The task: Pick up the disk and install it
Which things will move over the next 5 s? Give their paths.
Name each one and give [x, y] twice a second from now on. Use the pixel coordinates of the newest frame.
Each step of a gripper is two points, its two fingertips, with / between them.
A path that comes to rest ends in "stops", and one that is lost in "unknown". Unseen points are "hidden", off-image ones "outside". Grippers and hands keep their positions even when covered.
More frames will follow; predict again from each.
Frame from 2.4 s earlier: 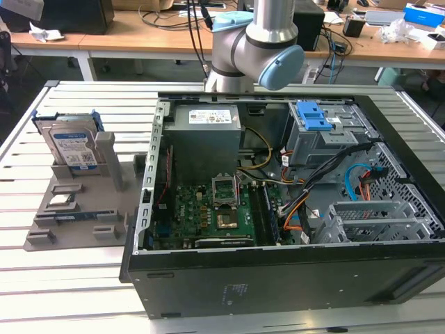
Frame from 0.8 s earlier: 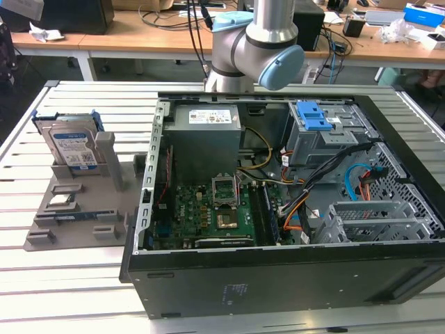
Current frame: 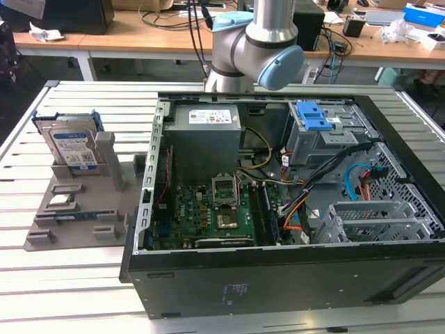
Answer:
black two-finger gripper: [4, 109]/[15, 93] [4, 108]/[16, 92] [5, 108]/[17, 91] [5, 107]/[18, 90] [5, 106]/[19, 89] [6, 106]/[20, 89] [7, 106]/[22, 89] [8, 106]/[23, 89] stops

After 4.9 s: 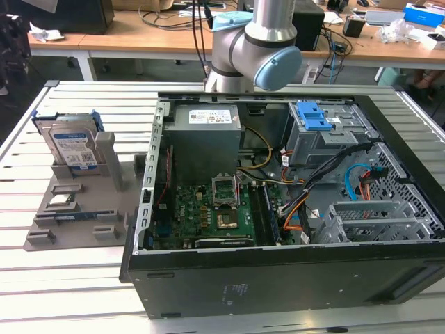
black two-finger gripper: [10, 106]/[26, 90] [11, 107]/[26, 91] [12, 108]/[27, 92] [13, 109]/[28, 93] [14, 110]/[29, 94] [15, 111]/[30, 96] [17, 112]/[32, 97] [20, 113]/[34, 98] [22, 115]/[36, 99] [24, 116]/[38, 100] [26, 117]/[40, 101]

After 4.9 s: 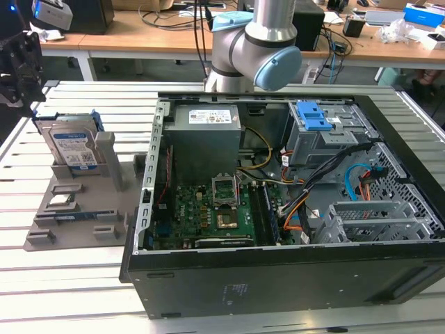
black two-finger gripper: [26, 116]/[40, 101] [27, 118]/[41, 102] [29, 119]/[42, 104] [31, 121]/[43, 105] [33, 123]/[45, 107] [36, 122]/[48, 106] [40, 120]/[51, 105] [45, 126]/[56, 111] [50, 131]/[60, 116] [55, 136]/[64, 121] [58, 139]/[66, 124]

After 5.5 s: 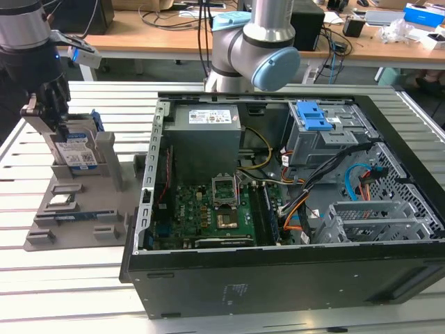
black two-finger gripper: [60, 142]/[68, 127] [60, 141]/[67, 128] [60, 141]/[67, 129] [60, 140]/[66, 130] [60, 140]/[65, 131] [60, 139]/[65, 130] [60, 138]/[65, 129] [59, 137]/[64, 128] [59, 136]/[64, 127] [58, 134]/[63, 125] [58, 132]/[62, 123]

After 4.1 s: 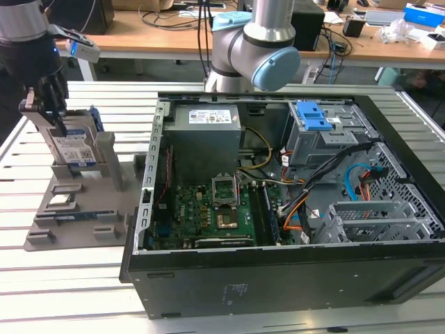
hard disk in blue caddy: [71, 139] [70, 138] [70, 136] [69, 134] [68, 133] [68, 131] [67, 130] [67, 128] [66, 127] [66, 125] [65, 123]
black two-finger gripper: [59, 136]/[64, 127] [58, 134]/[63, 125] [57, 132]/[62, 123] [57, 130]/[61, 121] [56, 128]/[61, 119] [55, 127]/[60, 118] [54, 126]/[59, 117] [54, 125]/[59, 116] [53, 123]/[58, 114] [52, 121]/[57, 112] [51, 119]/[56, 110]

